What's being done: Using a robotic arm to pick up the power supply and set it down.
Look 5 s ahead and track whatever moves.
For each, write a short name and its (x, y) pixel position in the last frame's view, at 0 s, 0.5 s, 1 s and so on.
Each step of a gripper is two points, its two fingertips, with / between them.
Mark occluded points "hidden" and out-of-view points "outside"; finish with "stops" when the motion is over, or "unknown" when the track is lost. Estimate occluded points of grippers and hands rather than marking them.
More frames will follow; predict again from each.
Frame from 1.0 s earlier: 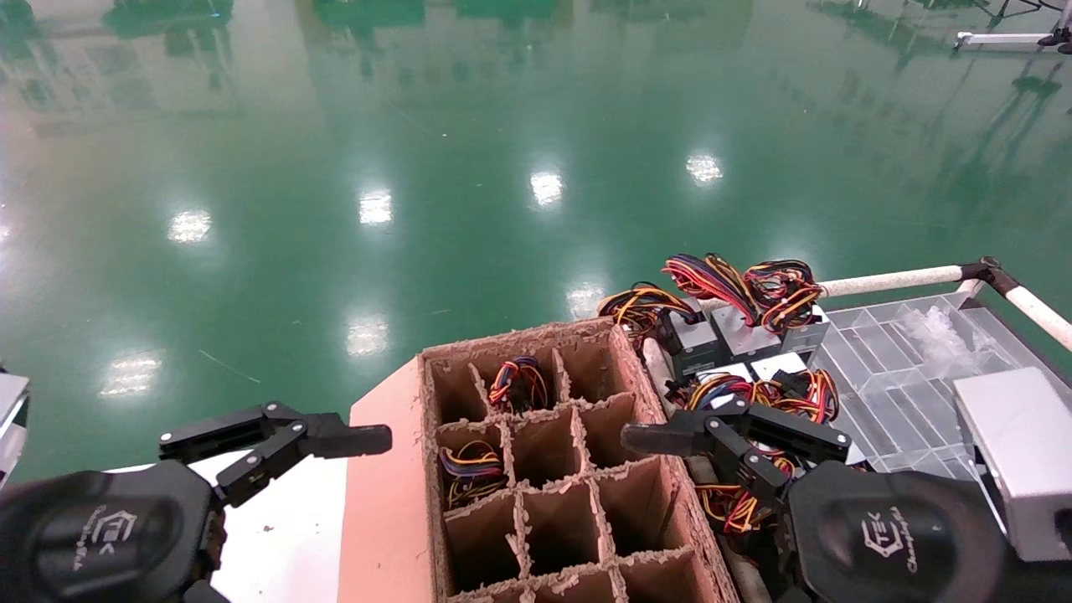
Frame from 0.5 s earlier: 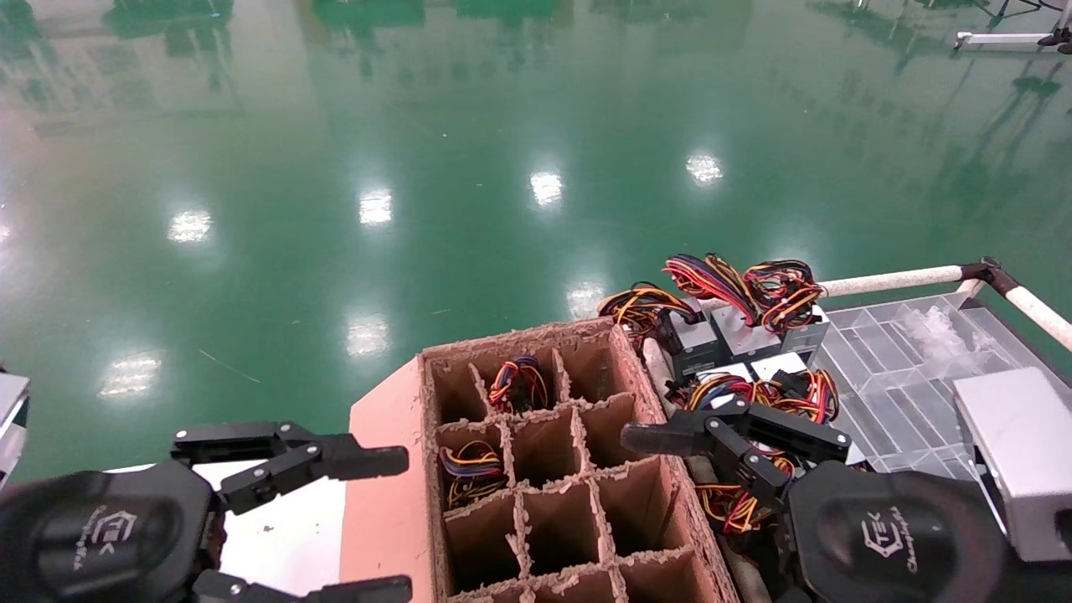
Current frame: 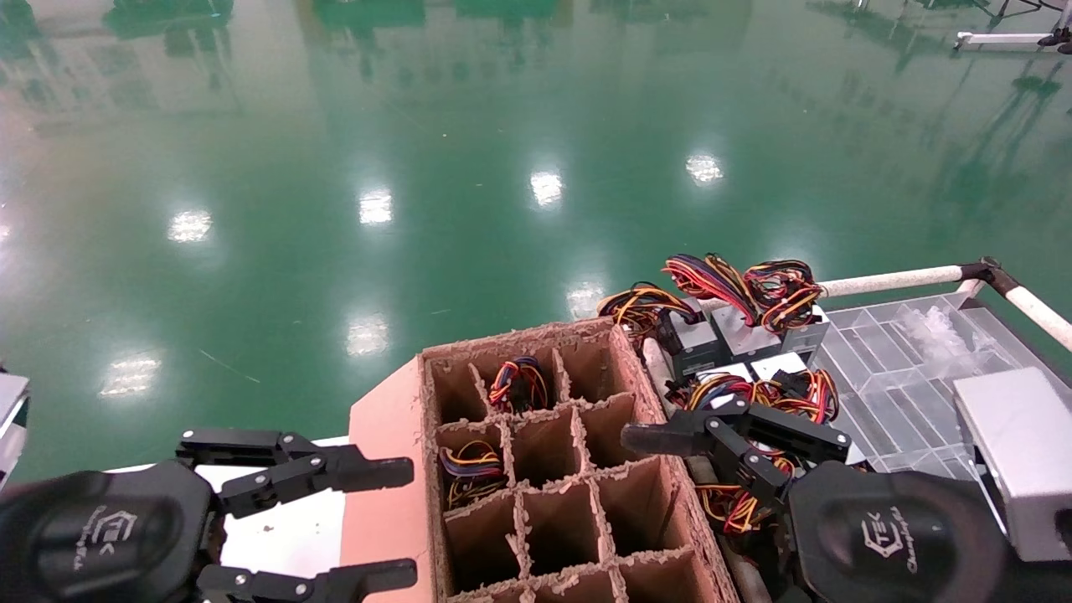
grey power supply with coloured cables: (477, 487) (477, 487) (477, 487) (477, 487) (477, 487) (477, 487) (477, 487) (477, 487) (476, 477) (484, 417) (586, 285)
robot's left gripper: (408, 561)/(408, 474) (413, 541)/(412, 489) (415, 520)/(415, 508) (415, 520)/(415, 508) (413, 541)/(412, 489) (398, 589)/(399, 455) outside/(385, 438) stops
robot's right gripper: outside/(633, 477) outside/(632, 477) (570, 595)/(580, 466) (490, 562)/(501, 462) (473, 532)/(478, 447) (470, 516)/(473, 444) (470, 503)/(472, 458) (474, 486)/(475, 471) (470, 459)/(471, 455) (486, 354)/(486, 350) (620, 156)/(621, 151)

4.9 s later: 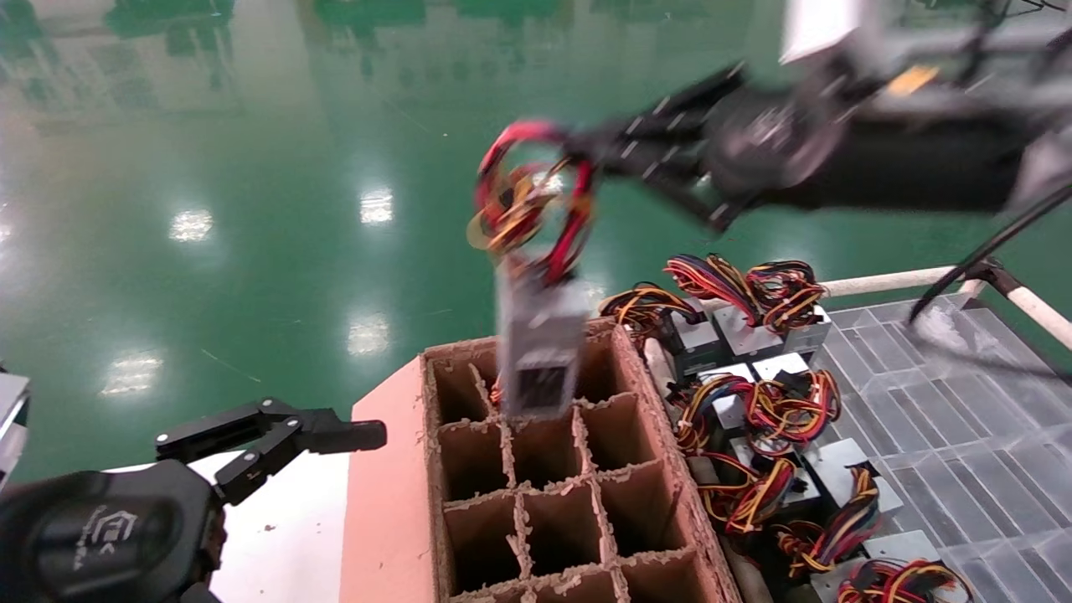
grey power supply with coloured cables: (538, 288) (778, 271) (897, 311) (883, 338) (834, 333) (845, 339) (867, 346) (882, 359) (868, 370) (855, 380) (844, 389)
robot's right gripper: (578, 192)/(579, 187) (823, 108)/(825, 103) (955, 208)/(957, 203) (891, 265)/(892, 261) (851, 256)/(853, 253) (849, 273)/(851, 270) (898, 291)/(900, 288) (961, 298)/(964, 295) (933, 309)/(936, 306) (892, 328)/(894, 325) (870, 314)/(880, 302)

